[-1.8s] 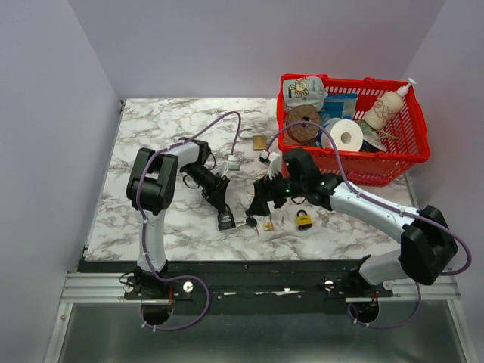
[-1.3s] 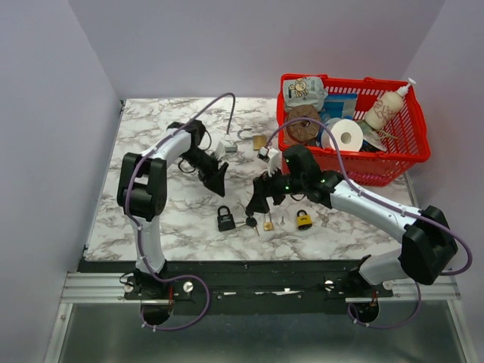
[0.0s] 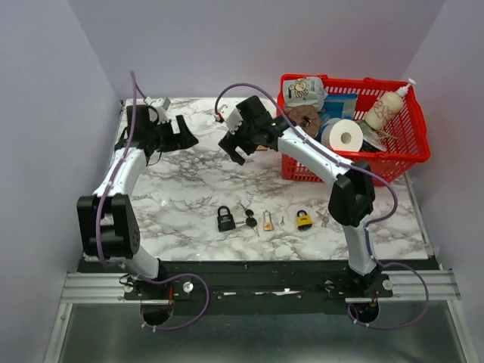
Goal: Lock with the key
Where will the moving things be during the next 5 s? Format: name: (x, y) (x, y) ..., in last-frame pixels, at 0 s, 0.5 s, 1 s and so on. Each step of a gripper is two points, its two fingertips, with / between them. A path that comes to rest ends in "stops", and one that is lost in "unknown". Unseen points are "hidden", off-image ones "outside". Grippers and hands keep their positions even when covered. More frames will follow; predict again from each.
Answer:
large brass padlock: (255, 141) hidden hidden hidden hidden hidden (209, 169) stops
robot's left gripper: (179, 143)/(197, 140) (220, 130)/(240, 130) (225, 136)/(241, 138) (223, 142)/(236, 143) (230, 128)/(243, 129) (233, 137)/(241, 138) (204, 157)/(204, 157) (182, 150)/(198, 160) (207, 157)/(217, 171) (208, 164)/(216, 179) (208, 166)/(215, 178)
robot's right gripper: (233, 160)/(246, 140) (243, 162)/(257, 140) (247, 165)/(261, 143) (248, 167)/(262, 145) (248, 167)/(262, 145) (248, 167)/(262, 145) (251, 166)/(265, 144) (252, 169)/(266, 147) (254, 170)/(267, 147) (255, 172)/(268, 149) (255, 174)/(268, 151)

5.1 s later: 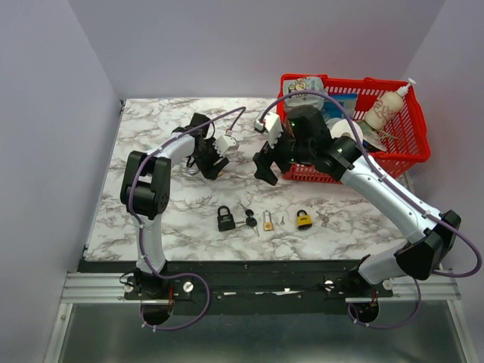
large brass padlock: (209, 169) (204, 171) hidden hidden hidden hidden (213, 180) (222, 178) (231, 177) stops
robot's left gripper: (208, 165)/(215, 178) (199, 162)/(207, 176) (192, 158)/(200, 176) (196, 160)/(204, 180) (206, 163)/(210, 184) (211, 169)/(213, 191) (207, 166)/(210, 191) (193, 163)/(201, 187) (203, 166)/(208, 180) (214, 171)/(216, 179) (217, 181)/(217, 181)
robot's right gripper: (255, 175)/(269, 153) (251, 175)/(266, 154) (225, 167)/(239, 154) (210, 174)/(220, 166) (206, 181)/(213, 176) (208, 182)/(211, 181) (212, 180)/(213, 179) (229, 177)/(229, 176) (236, 180)/(235, 178) stops

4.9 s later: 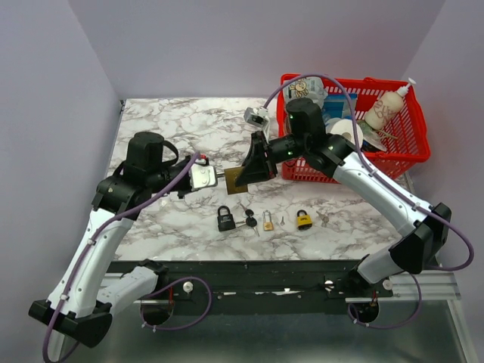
large brass padlock: (231, 178) (234, 180) (236, 181) (238, 182) (241, 183) (242, 191) (244, 203) (247, 208) (249, 207) (250, 205) (249, 182)
robot's left gripper: (215, 179)/(215, 179) (221, 188)/(221, 188) (222, 193)/(222, 193) (226, 193)/(226, 193) (228, 196)/(228, 196) (234, 205)/(234, 205) (237, 215)/(237, 215) (240, 218)/(240, 218) (239, 215)/(239, 215) (239, 215)/(239, 215) (221, 169)/(233, 191)
robot's right gripper: (235, 181)/(235, 179) (243, 187)/(241, 166) (249, 196)/(245, 173) (245, 194)/(243, 186) (245, 193)/(244, 188) (245, 202)/(244, 197) (247, 213)/(246, 208) (245, 231)/(238, 213) (253, 219)/(249, 201) (255, 211)/(254, 208) (254, 190)/(254, 187)

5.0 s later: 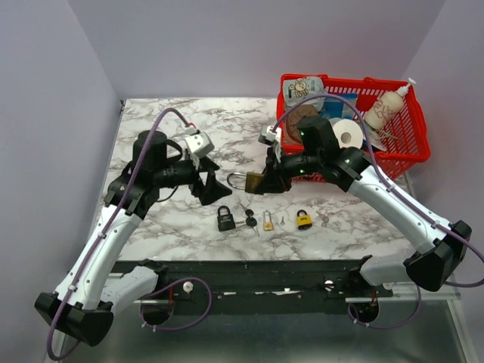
large brass padlock: (249, 182) (236, 149) (223, 146) (215, 148) (212, 152) (210, 156) (207, 161) (208, 162) (208, 162) (207, 162) (182, 155)
robot's left gripper: (221, 169)/(233, 191) (210, 154)/(222, 148) (210, 153)/(217, 137) (211, 157)/(217, 141) (212, 158)/(217, 143) (211, 159)/(216, 146) (207, 164)/(212, 150) (207, 164)/(212, 150) (207, 164)/(212, 151) (206, 165)/(212, 151) (185, 157)/(189, 142)
robot's right gripper: (254, 190)/(254, 187) (239, 158)/(241, 155) (223, 157)/(225, 155) (215, 158)/(218, 156) (212, 160)/(214, 157) (209, 162)/(217, 154) (220, 167)/(225, 158) (221, 177)/(225, 171) (218, 173)/(220, 170) (219, 172)/(219, 172) (226, 181)/(226, 181)

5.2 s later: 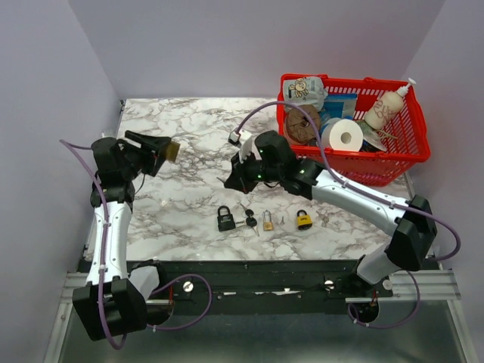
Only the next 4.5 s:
large brass padlock: (166, 150) (147, 165) (148, 172) (150, 178) (153, 186) (157, 193) (167, 203) (177, 213) (182, 218) (182, 218)
small silver key: (222, 181) hidden hidden hidden hidden hidden hidden (202, 220) stops
robot's left gripper: (166, 154)/(169, 138) (142, 169)/(146, 152) (145, 178)/(151, 162) (146, 180)/(152, 165) (143, 182)/(153, 167) (156, 198)/(170, 188) (176, 216)/(192, 212) (174, 221)/(191, 218) (175, 221)/(193, 219) (173, 219)/(196, 216)
robot's right gripper: (225, 185)/(225, 185) (205, 211)/(205, 211) (202, 216)/(202, 216) (205, 219)/(205, 219) (203, 224)/(207, 224) (190, 222)/(209, 218) (205, 218)/(222, 201) (225, 220)/(242, 201) (227, 216)/(245, 198) (232, 214)/(249, 195)

